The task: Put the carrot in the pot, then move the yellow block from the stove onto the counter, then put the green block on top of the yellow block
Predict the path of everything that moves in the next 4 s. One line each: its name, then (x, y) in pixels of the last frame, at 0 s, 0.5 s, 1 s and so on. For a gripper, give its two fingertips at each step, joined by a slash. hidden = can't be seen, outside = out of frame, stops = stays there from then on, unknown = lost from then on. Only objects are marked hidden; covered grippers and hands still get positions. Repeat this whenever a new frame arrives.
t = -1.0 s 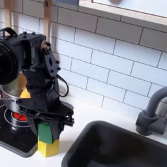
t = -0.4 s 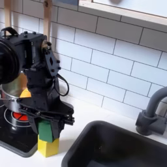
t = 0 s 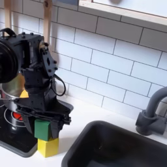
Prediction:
gripper: (38, 126)/(55, 130) (35, 127)/(58, 132) (36, 128)/(59, 132) (33, 121)/(57, 125) (32, 114)/(56, 117) (33, 104)/(57, 106) (17, 96)/(43, 97) outside outside

